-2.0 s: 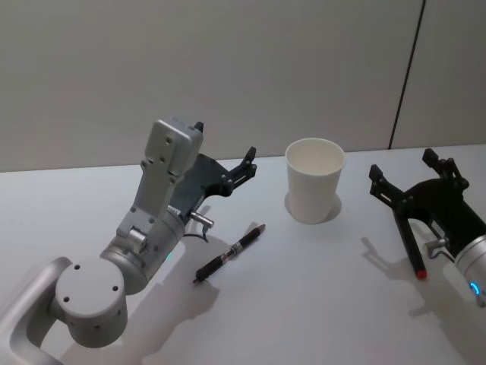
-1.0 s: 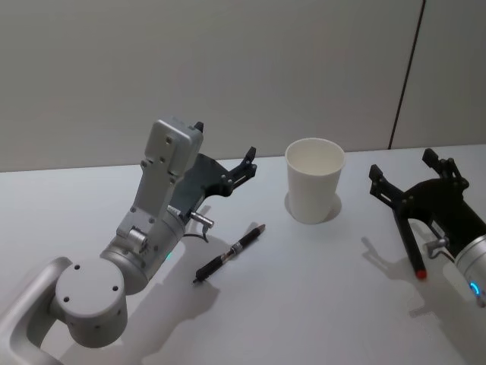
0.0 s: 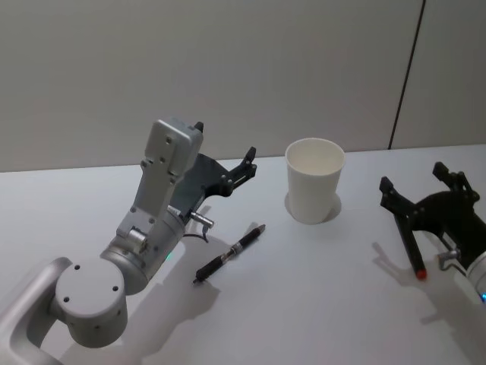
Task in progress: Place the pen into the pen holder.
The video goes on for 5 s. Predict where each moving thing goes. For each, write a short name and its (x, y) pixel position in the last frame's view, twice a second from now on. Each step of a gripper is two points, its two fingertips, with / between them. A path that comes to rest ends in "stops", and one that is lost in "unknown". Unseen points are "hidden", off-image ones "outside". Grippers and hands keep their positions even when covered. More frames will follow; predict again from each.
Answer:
robot's right gripper: (384, 181)/(435, 166) (398, 187)/(452, 177) (401, 191)/(455, 185) (393, 212)/(446, 208) (386, 228)/(437, 224) (380, 231)/(430, 227) (382, 227)/(433, 224) (386, 224)/(437, 222) (386, 224)/(438, 222) (389, 223)/(435, 221) (400, 223)/(423, 222)

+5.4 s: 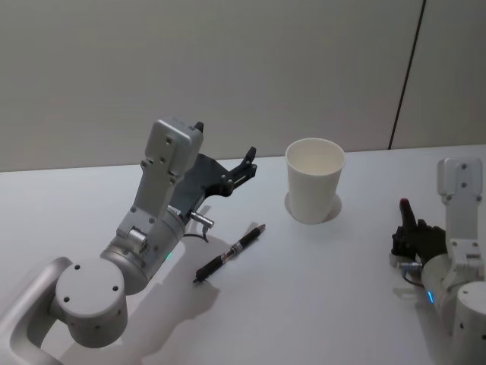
black marker with red ends: (412, 238) (411, 218) (409, 198) (403, 173) (378, 131) (352, 94) (318, 96) (307, 94) (301, 98) (313, 158) (311, 166)
white cup: (314, 180) (314, 180) (314, 180) (314, 180) (314, 180) (314, 180) (314, 180) (314, 180) (314, 180) (323, 179) (324, 179)
robot's right gripper: (407, 223)/(417, 223) (407, 223)/(417, 222) (406, 201)/(416, 200) (402, 163)/(412, 162) (387, 117)/(397, 116) (346, 90)/(356, 86) (313, 92)/(323, 88) (301, 91)/(311, 87) (295, 96)/(304, 92) (281, 102)/(310, 89) (273, 105)/(321, 83)

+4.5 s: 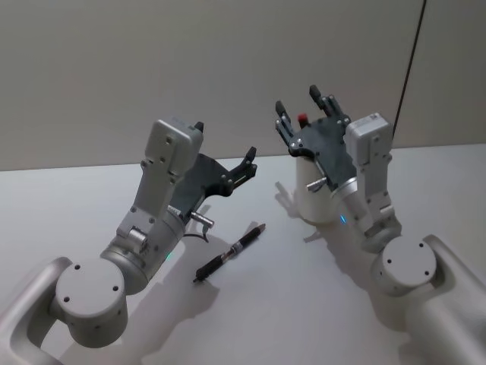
robot's left gripper: (201, 128)/(250, 153) (201, 128)/(250, 153) (201, 128)/(250, 153) (201, 128)/(250, 153) (201, 128)/(250, 153) (201, 128)/(250, 153) (201, 128)/(250, 153) (202, 130)/(251, 155) (206, 139)/(254, 166) (215, 168)/(258, 199) (215, 200)/(255, 231)
robot's right gripper: (281, 102)/(310, 89) (273, 105)/(321, 83) (300, 94)/(351, 76) (335, 97)/(388, 84) (352, 108)/(406, 96) (368, 134)/(421, 121) (373, 165)/(425, 149) (373, 169)/(425, 153) stops

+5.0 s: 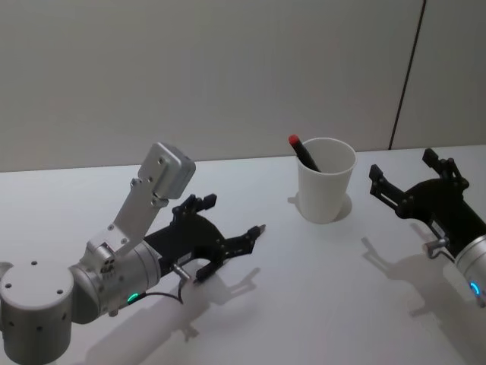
robot's left gripper: (215, 200)/(255, 231) (209, 225)/(247, 254) (206, 243)/(244, 271) (206, 251)/(244, 279) (208, 254)/(246, 280) (206, 252)/(245, 276) (206, 251)/(244, 276) (214, 256)/(237, 271) (218, 259)/(233, 269) (221, 262)/(229, 267) (221, 262)/(228, 266)

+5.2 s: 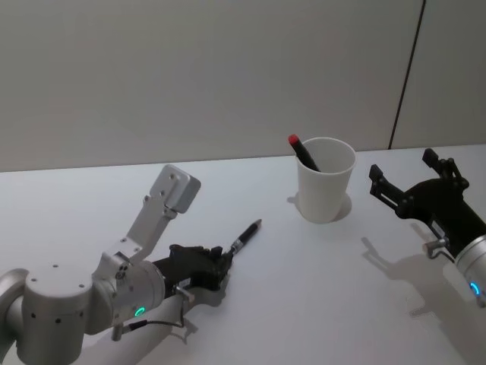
black and silver ballpoint pen: (231, 252) (211, 205) (191, 159) (199, 125) (227, 118) (256, 119) (286, 119) (290, 119) (294, 119) stops
robot's left gripper: (220, 257)/(227, 261) (204, 219)/(212, 222) (182, 172)/(190, 173) (189, 135)/(198, 136) (226, 127)/(235, 130) (256, 131)/(265, 136) (273, 134)/(281, 139) (279, 135)/(287, 141) stops
robot's right gripper: (373, 169)/(425, 152) (373, 169)/(425, 152) (373, 169)/(425, 152) (373, 169)/(425, 152) (373, 169)/(425, 152) (373, 169)/(425, 152) (373, 169)/(425, 152) (372, 169)/(423, 152) (368, 167)/(415, 150) (370, 151)/(411, 141) (351, 128)/(385, 125)

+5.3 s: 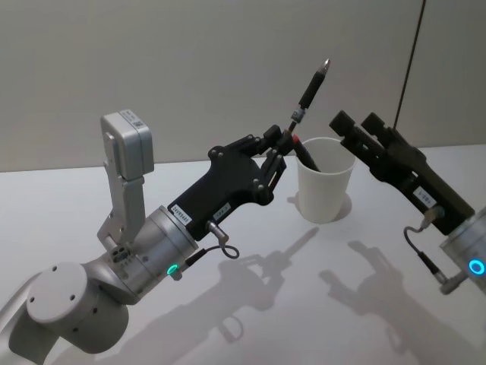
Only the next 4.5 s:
robot's left gripper: (282, 136)/(290, 141) (282, 136)/(290, 141) (282, 136)/(290, 141) (282, 136)/(290, 141) (282, 136)/(290, 141) (282, 136)/(290, 141) (282, 136)/(290, 141) (282, 136)/(290, 141) (279, 132)/(295, 142) (270, 125)/(307, 148)
robot's right gripper: (339, 117)/(370, 117) (326, 97)/(355, 106) (301, 84)/(333, 97) (284, 79)/(319, 94) (276, 78)/(312, 93) (278, 78)/(312, 93) (287, 80)/(305, 88) (295, 85)/(300, 87) stops

